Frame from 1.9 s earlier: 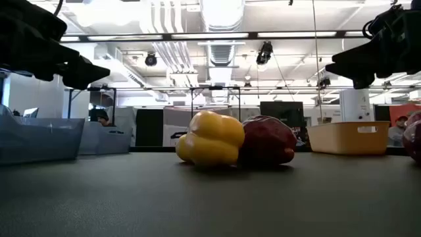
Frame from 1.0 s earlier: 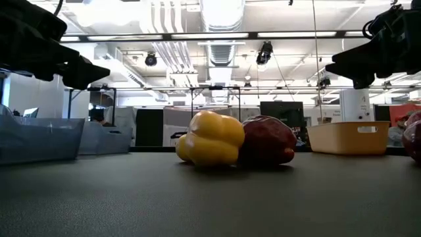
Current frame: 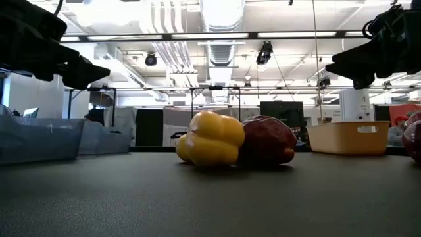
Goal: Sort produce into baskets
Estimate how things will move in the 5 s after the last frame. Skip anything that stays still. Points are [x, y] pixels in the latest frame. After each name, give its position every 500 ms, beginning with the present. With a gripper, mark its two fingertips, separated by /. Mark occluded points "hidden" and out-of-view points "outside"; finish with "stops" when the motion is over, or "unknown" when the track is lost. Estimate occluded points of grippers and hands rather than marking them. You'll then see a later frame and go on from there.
red onion: [420, 142] [420, 142] [420, 142] [420, 142] [420, 142] [420, 142] [420, 142] [420, 142] [413, 136] [377, 111] [350, 102]
right gripper: [325, 68]/[332, 59] [328, 64]/[335, 46] [339, 61]/[352, 38] [334, 69]/[343, 48] [325, 61]/[330, 43] [328, 75]/[330, 64] [365, 89]/[380, 82] [396, 105]/[420, 102] [399, 119]/[415, 122] [369, 110]/[387, 113] [345, 111]/[364, 112]

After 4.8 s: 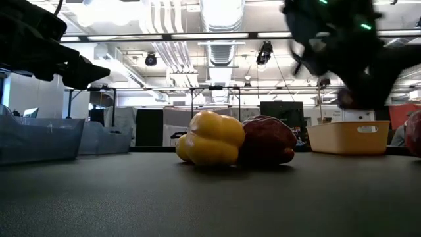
red onion: [356, 96] [342, 111] [329, 126] hidden hidden hidden hidden hidden hidden hidden hidden
right gripper: [352, 105]/[370, 108] [334, 119]/[355, 119] [317, 134]/[339, 130] [323, 121]/[349, 115] [334, 94]/[353, 90] [370, 107]/[384, 104] [406, 120]/[414, 117] [414, 117]/[420, 114] [420, 106]/[420, 101] [420, 112]/[420, 107] [420, 122]/[420, 117]

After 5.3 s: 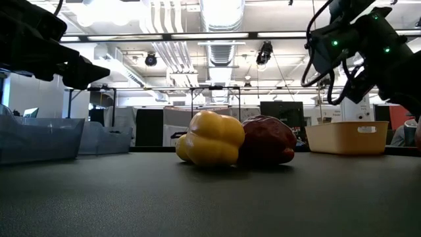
yellow bell pepper: [214, 139] [214, 139] [214, 139] [214, 139] [214, 139] [214, 139] [214, 139] [214, 139] [202, 139] [185, 139] [182, 138]
dark red bell pepper: [266, 141] [266, 141] [266, 141] [266, 141] [266, 141] [266, 141] [266, 141] [266, 141] [267, 141] [269, 141] [287, 122]
red apple: [420, 136] [420, 136] [382, 112] [339, 86] [339, 97] [342, 115] hidden hidden hidden hidden hidden
right gripper: [420, 128]/[420, 124] [420, 133]/[420, 130] [380, 114]/[386, 110] [332, 91]/[346, 86] [329, 105]/[350, 96] [325, 121]/[351, 114] [306, 110]/[331, 107] [271, 85]/[290, 99] [256, 112]/[280, 120] [252, 159]/[283, 152] [271, 138]/[299, 131]

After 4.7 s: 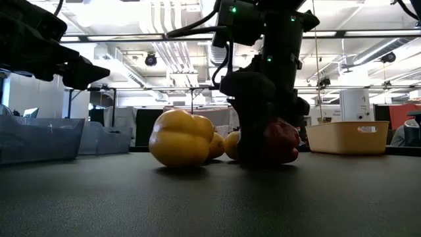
dark red bell pepper: [270, 141] [295, 112] [320, 83] [332, 118] [325, 127] [328, 129] [326, 132] [322, 131] stops
right gripper: [253, 161]/[283, 155] [280, 127]/[307, 119] [307, 92]/[332, 84] [319, 123]/[344, 118] [303, 112]/[330, 107] [301, 110]/[327, 105] [299, 124]/[322, 123] [288, 105]/[311, 103] outside outside outside

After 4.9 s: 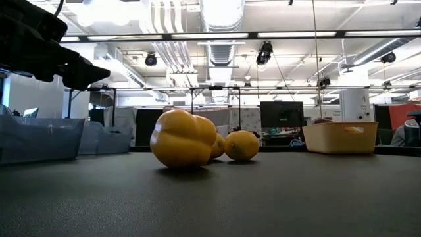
dark red bell pepper: [322, 131] [322, 131] [322, 131] [322, 131] [322, 131] [322, 131] [321, 131] [316, 130] [312, 129] stops
yellow plastic basket: [340, 138] [340, 138] [340, 138] [340, 138] [340, 138] [340, 138] [339, 138] [333, 138] stops
red apple: hidden hidden hidden hidden [321, 78] [341, 98] [350, 120] [346, 126] stops
right gripper: outside outside outside outside [314, 81]/[329, 74] [333, 104]/[350, 96] [340, 126]/[359, 119] [333, 131]/[356, 126] [323, 112]/[349, 109] [344, 84]/[371, 96] [378, 63]/[408, 94]

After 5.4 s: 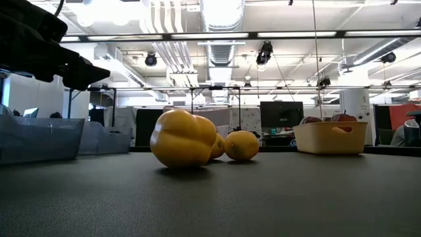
dark purple onion: hidden hidden hidden hidden hidden hidden [320, 78] [322, 89] [325, 100] [327, 111] [312, 115]
right gripper: outside outside outside outside outside outside [318, 78]/[334, 79] [318, 90]/[335, 88] [318, 103]/[337, 97] [318, 115]/[339, 107] [303, 102]/[324, 93]

